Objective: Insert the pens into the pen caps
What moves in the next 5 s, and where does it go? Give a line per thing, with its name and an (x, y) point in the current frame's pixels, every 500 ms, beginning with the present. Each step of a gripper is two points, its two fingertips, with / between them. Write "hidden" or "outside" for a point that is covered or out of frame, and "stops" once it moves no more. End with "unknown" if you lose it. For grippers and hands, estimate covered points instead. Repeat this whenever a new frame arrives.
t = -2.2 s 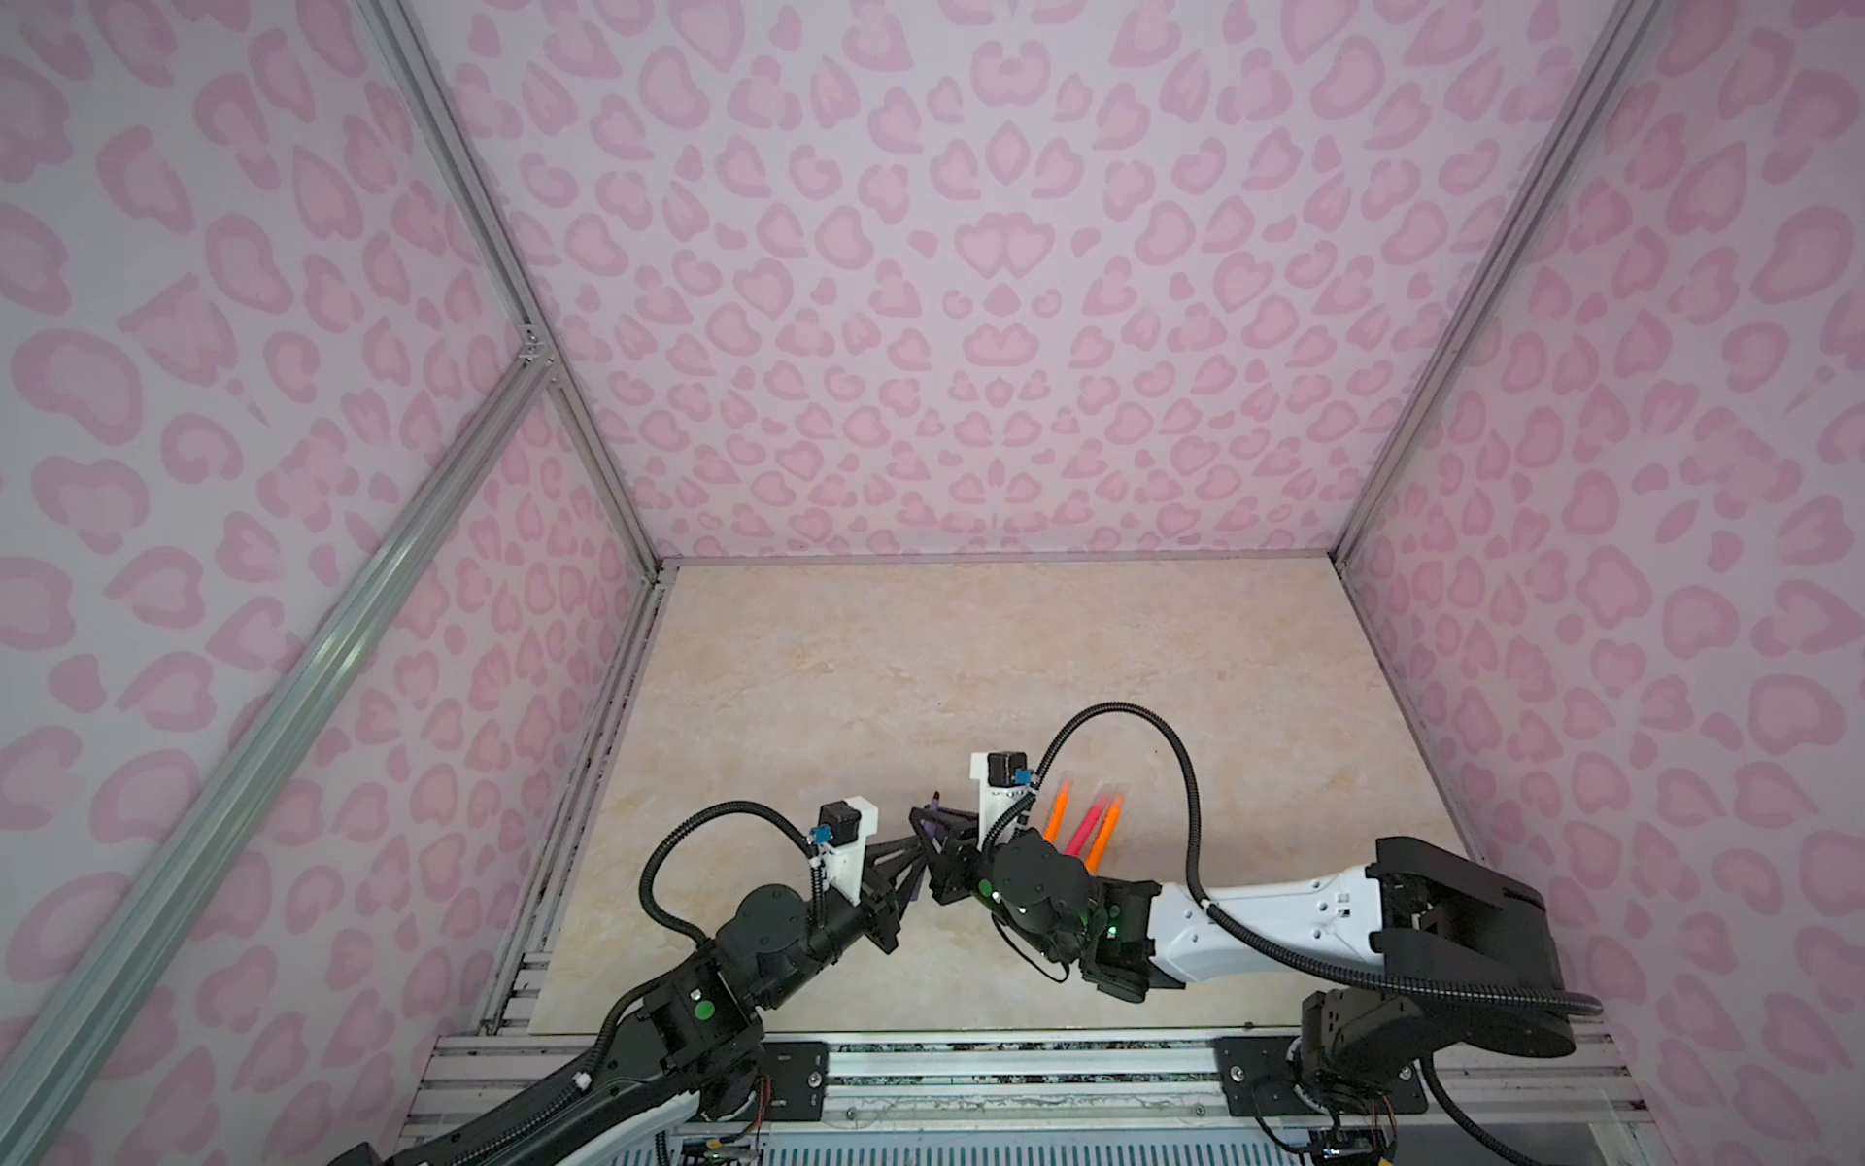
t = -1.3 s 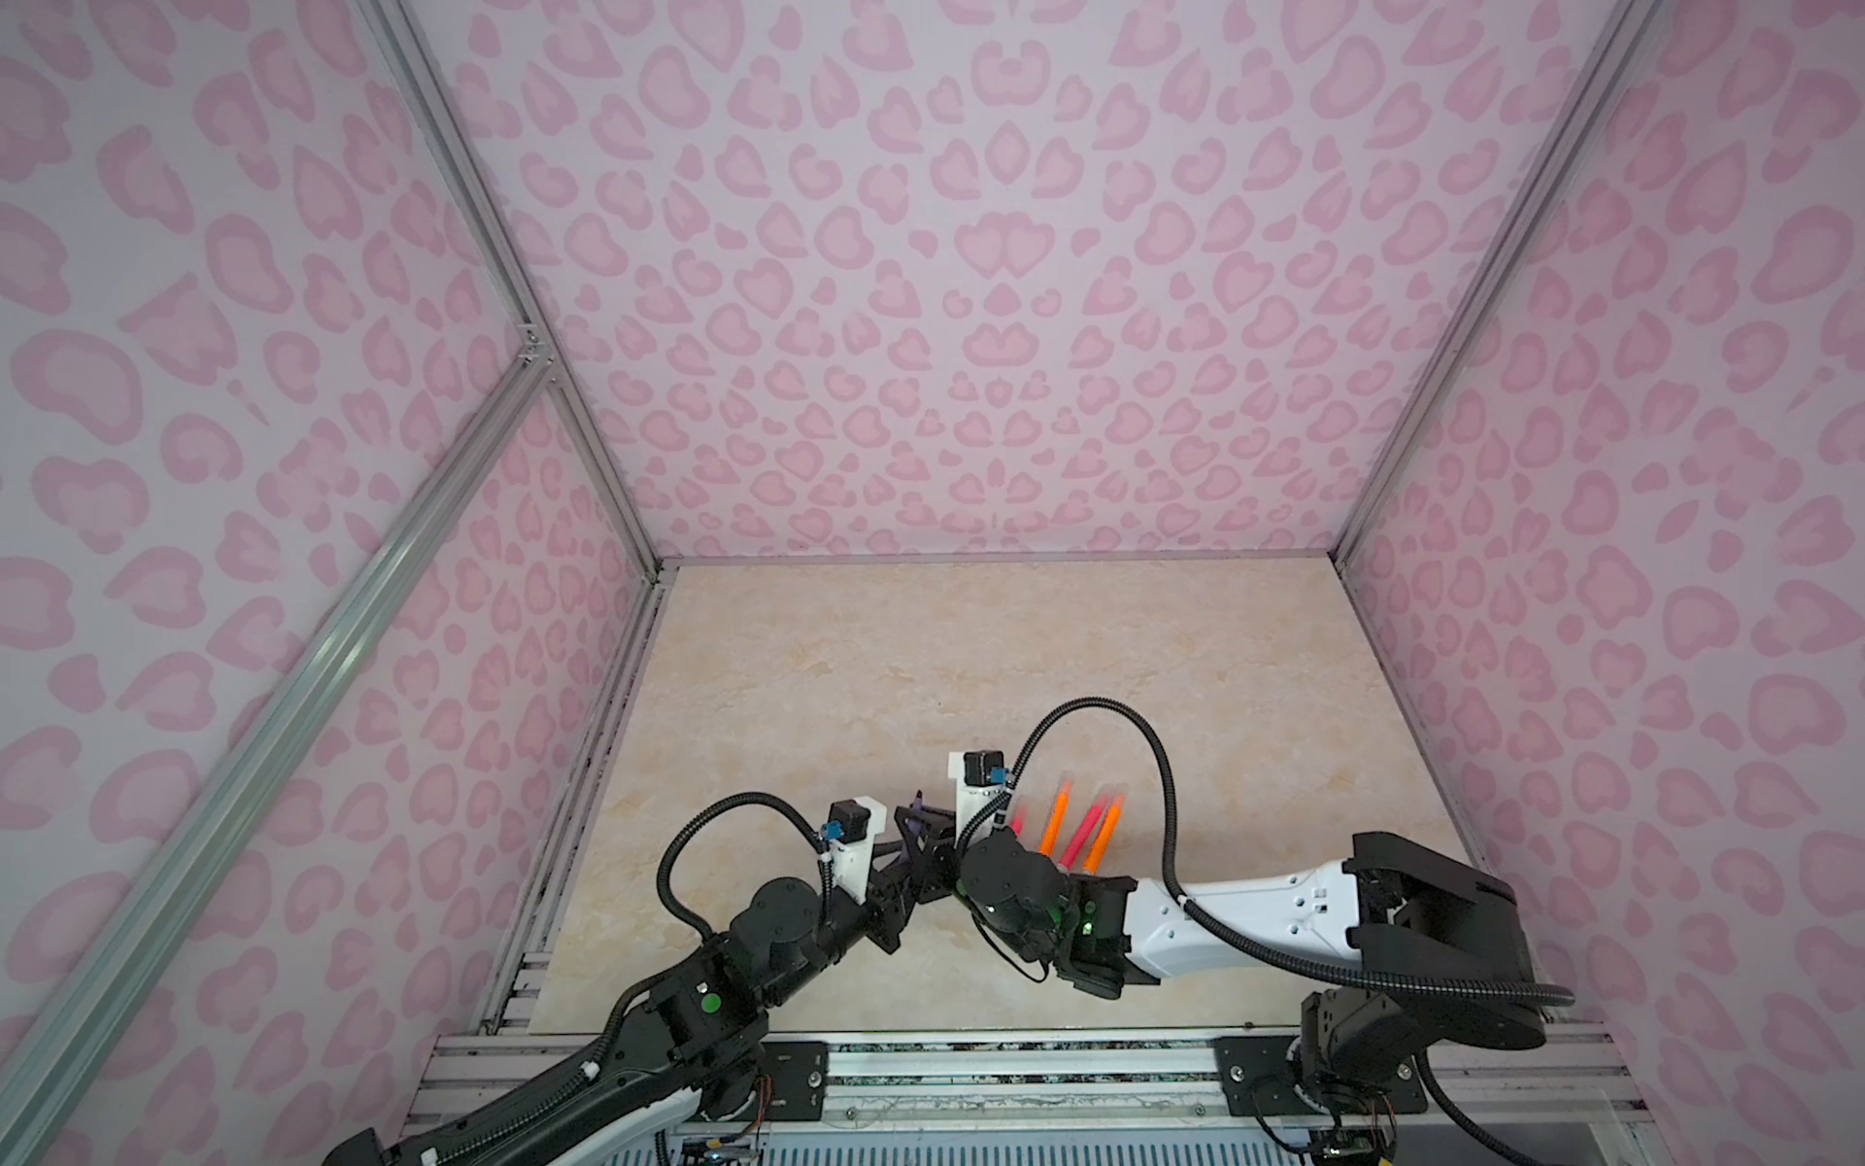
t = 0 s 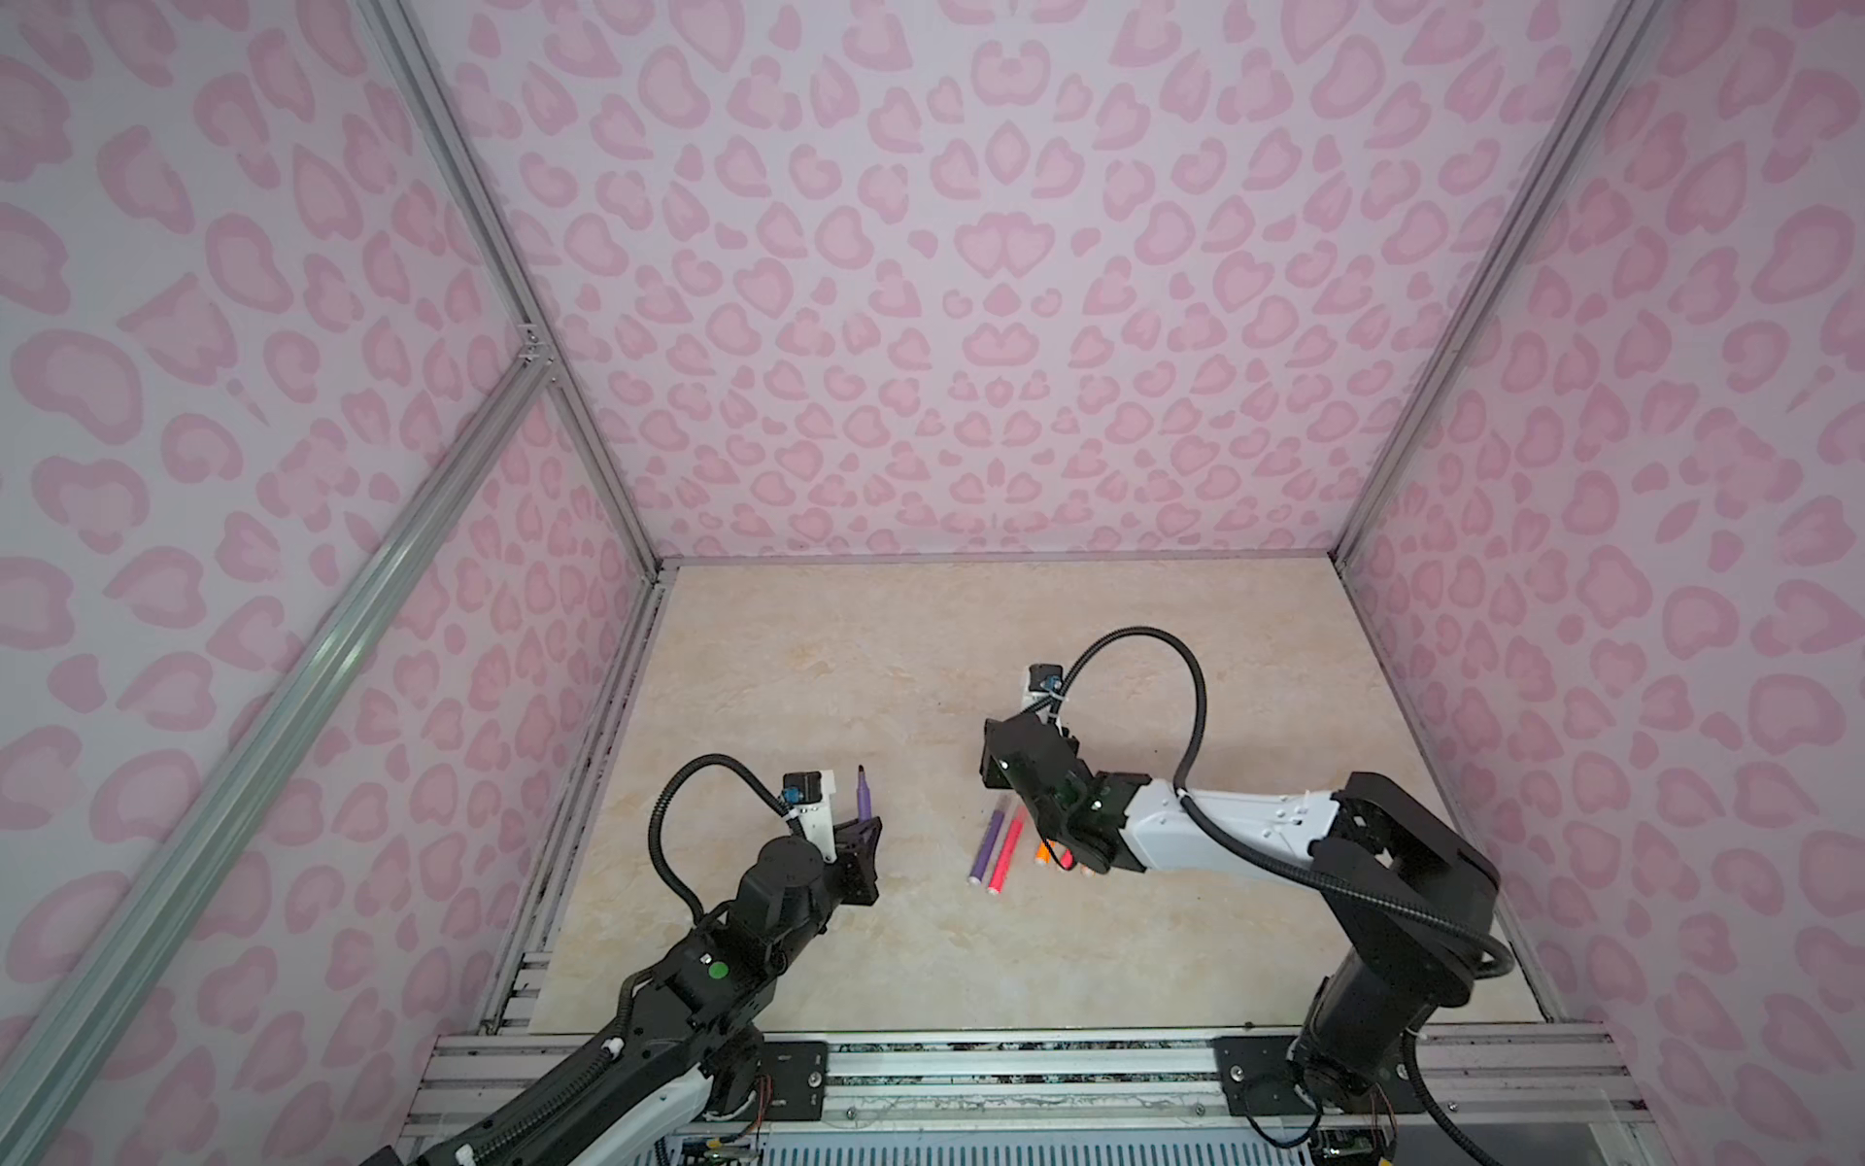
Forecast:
purple pen: (863, 802) (866, 805) (866, 805) (866, 805) (875, 808) (923, 827) (971, 845) (987, 845) (983, 843) stops
robot's left gripper: (869, 821)/(877, 822) (870, 825)/(879, 825) (870, 826)/(879, 826) (870, 825)/(879, 825) (874, 827)/(882, 827) (931, 848)/(939, 852) (975, 867)/(982, 873) (988, 872)/(995, 878) (983, 863)/(990, 869) stops
robot's right gripper: (987, 724)/(1026, 726) (960, 732)/(994, 721) (967, 746)/(988, 738) (971, 751)/(986, 746) (979, 748)/(987, 746) (1020, 737)/(1027, 736) (1056, 755)/(1062, 756) (1014, 760)/(1020, 761) (992, 769)/(998, 769) (981, 779)/(987, 779) (971, 796)/(976, 796)

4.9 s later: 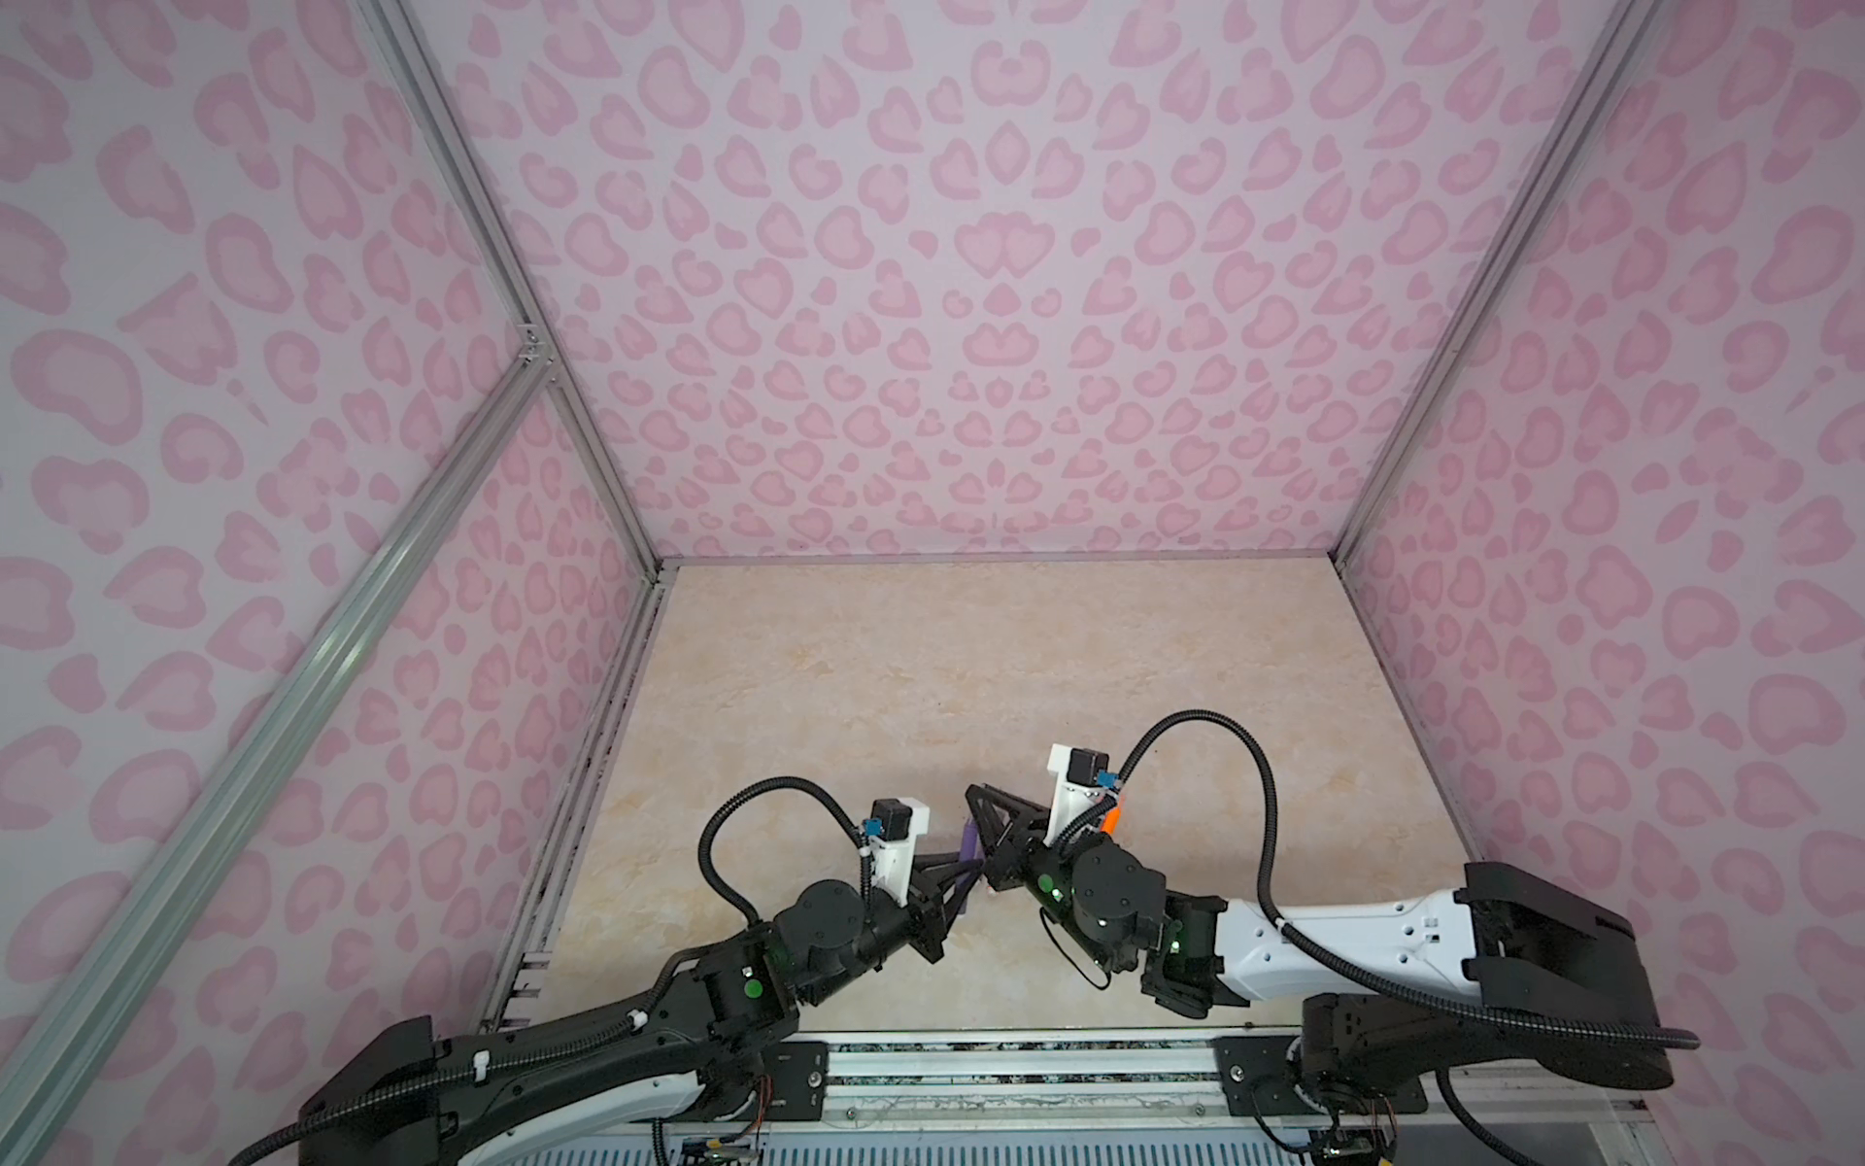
purple pen: (970, 845) (972, 854) (973, 855) (972, 850) (971, 845) (969, 842) (965, 841) (962, 840) (946, 826) (930, 798) (915, 770)
robot's left gripper: (974, 857)/(981, 862) (972, 862)/(979, 867) (971, 866)/(978, 872) (967, 842)/(974, 847) (969, 843)/(977, 848) (971, 843)/(979, 848) (969, 841)/(977, 846) (963, 840)/(971, 846) (948, 834)/(956, 840) (953, 844)/(960, 851) (924, 770)/(934, 774)
robot's right gripper: (970, 792)/(975, 791) (971, 807)/(976, 805) (970, 816)/(974, 813) (961, 820)/(981, 808) (967, 771)/(994, 762) (940, 761)/(963, 756) (950, 762)/(956, 760) (954, 776)/(960, 774) (947, 779)/(953, 778) (952, 793)/(957, 790) (951, 808)/(981, 790)

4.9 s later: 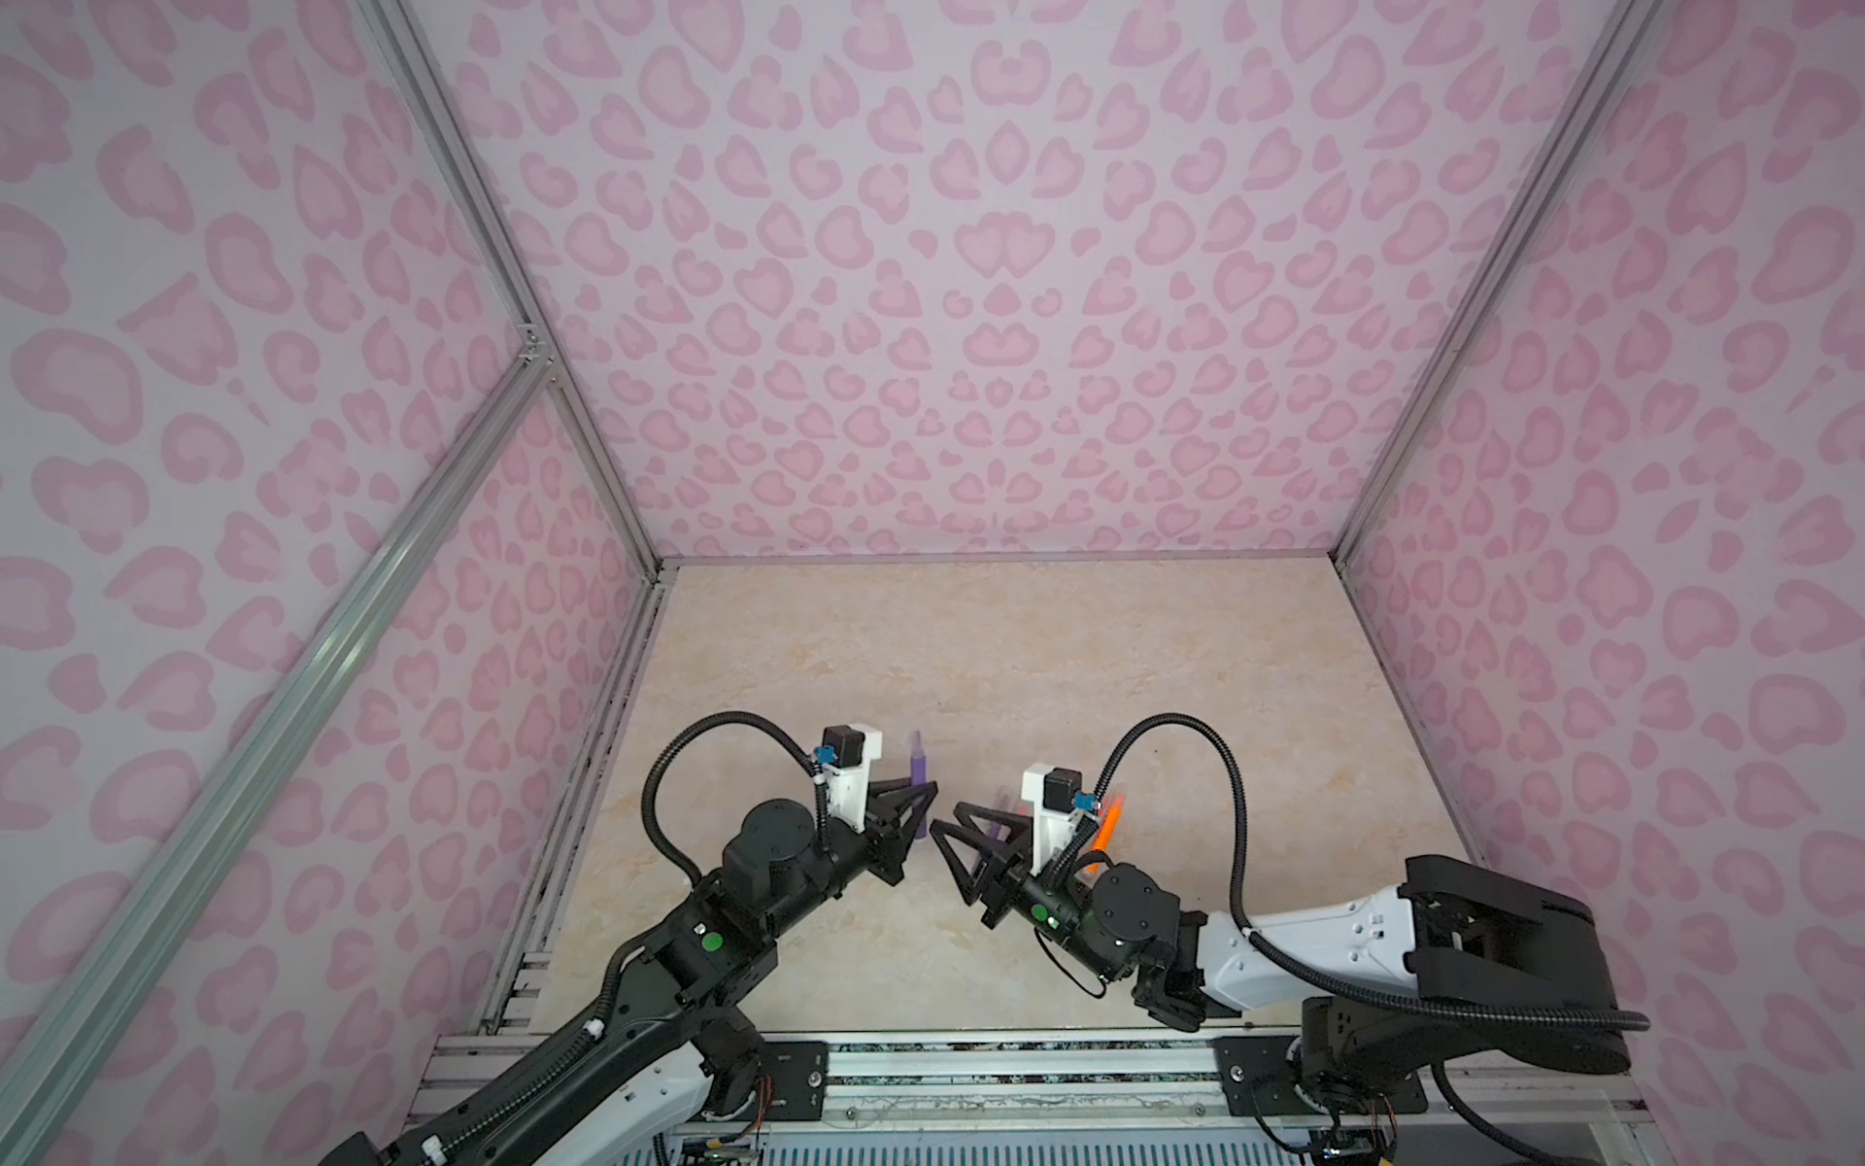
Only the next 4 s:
purple pen: (918, 778) hidden hidden hidden (898, 819) stops
clear pen cap: (918, 743) hidden hidden hidden (903, 778) stops
robot's left gripper: (931, 788)/(939, 793) (922, 810)/(931, 812) (955, 818)/(965, 820) (946, 813)/(980, 819) (831, 717)/(892, 710) (617, 795)/(688, 744) (653, 779)/(722, 741) (691, 727)/(763, 708) (696, 725)/(767, 707)
robot's right gripper: (937, 819)/(958, 805) (1069, 760)/(1110, 760) (1154, 783)/(1197, 790) (1152, 769)/(1208, 780) (1156, 678)/(1238, 690) (1277, 720)/(1355, 745) (1244, 725)/(1320, 737) (1233, 703)/(1307, 712) (1231, 703)/(1306, 712)

